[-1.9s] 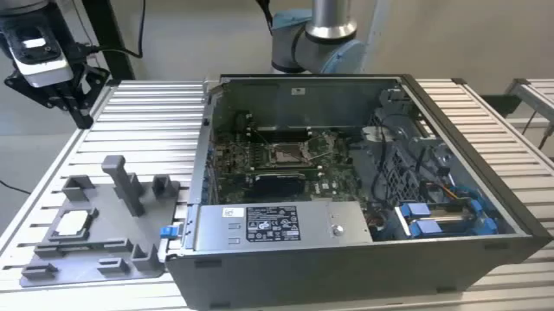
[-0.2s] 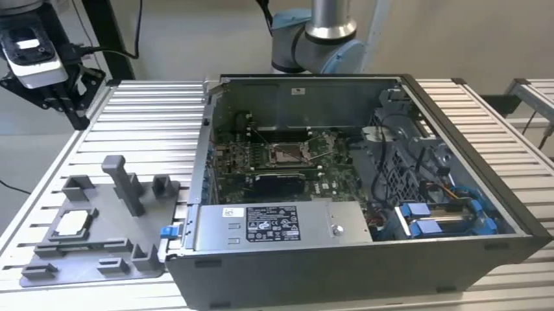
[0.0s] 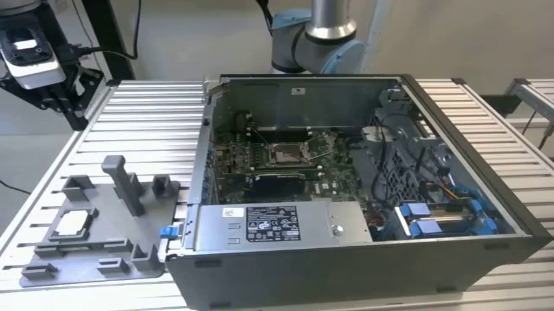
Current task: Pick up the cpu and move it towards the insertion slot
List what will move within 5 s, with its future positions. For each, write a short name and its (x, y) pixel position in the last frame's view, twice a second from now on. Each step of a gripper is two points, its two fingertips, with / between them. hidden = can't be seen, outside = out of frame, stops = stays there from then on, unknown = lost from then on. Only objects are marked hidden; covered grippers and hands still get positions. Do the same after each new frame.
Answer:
gripper: (88, 126)/(88, 126) (83, 127)/(83, 127) (74, 129)/(74, 129) (64, 132)/(64, 132) (54, 138)/(54, 138) (45, 146)/(45, 146) (36, 155)/(36, 155) (33, 160)/(33, 160) stops

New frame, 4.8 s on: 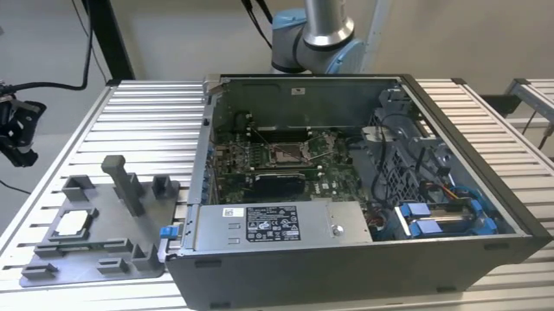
gripper: (33, 160)/(33, 160) (33, 160)/(33, 160) (33, 160)/(33, 160) (33, 161)/(33, 161) (35, 162)/(35, 162) (36, 166)/(36, 166) (39, 170)/(39, 170) (43, 173)/(43, 173) (46, 176)/(46, 176) (49, 179)/(49, 179) (52, 183)/(52, 183)

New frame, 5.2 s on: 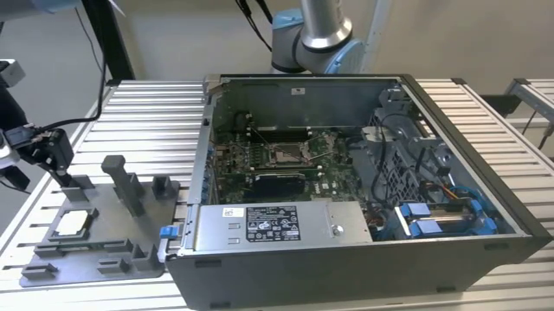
gripper: (53, 184)/(53, 184) (55, 188)/(55, 188) (58, 191)/(58, 191) (84, 187)/(27, 193) (86, 191)/(31, 196) (89, 194)/(34, 200) (90, 197)/(36, 203) (92, 201)/(39, 206) (94, 204)/(41, 209) (96, 206)/(44, 212) (97, 209)/(45, 214)

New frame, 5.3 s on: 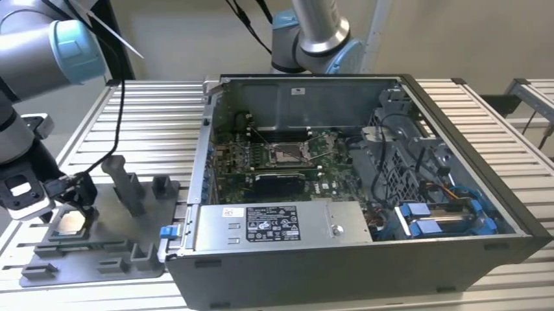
square silver CPU: (72, 222) (72, 222) (71, 222) (70, 222) (69, 222) (68, 221) (66, 219) (64, 218) (61, 215) (56, 210) (50, 204)
gripper: (98, 211)/(46, 216) (98, 213)/(47, 218) (99, 215)/(48, 220) (99, 216)/(48, 221) (77, 222)/(77, 222) (77, 222)/(77, 222) (76, 221)/(76, 221) (71, 218)/(71, 218) (69, 215)/(69, 215) (65, 210)/(65, 210) (60, 204)/(60, 204)

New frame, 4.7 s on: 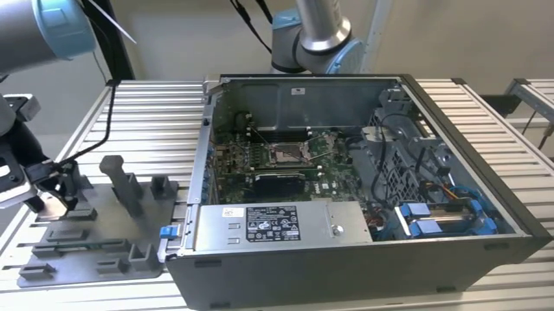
square silver CPU: (54, 207) (48, 202) (43, 196) (36, 190) (28, 182) (19, 173) (12, 163) (4, 154) (2, 145) hidden hidden
gripper: (63, 207)/(63, 207) (58, 202)/(58, 202) (53, 195)/(53, 195) (47, 189)/(47, 189) (41, 182)/(41, 182) (32, 172)/(32, 172) (24, 162)/(24, 162) (16, 153)/(16, 153) (8, 144)/(8, 144) outside outside

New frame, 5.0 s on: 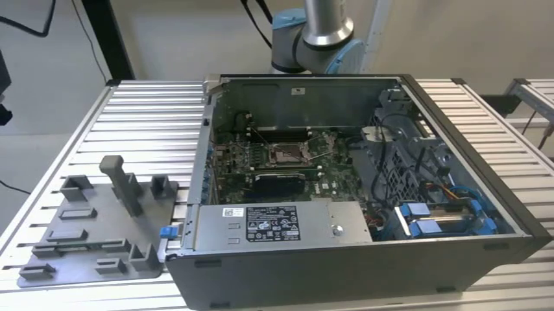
square silver CPU: hidden hidden hidden hidden hidden hidden (6, 109) (19, 109) (34, 109) (50, 108) (66, 108)
gripper: outside outside outside outside outside (1, 109)/(1, 109) (17, 108)/(17, 108) (34, 108)/(34, 108) (50, 108)/(50, 108) (65, 108)/(65, 108) (80, 107)/(80, 107)

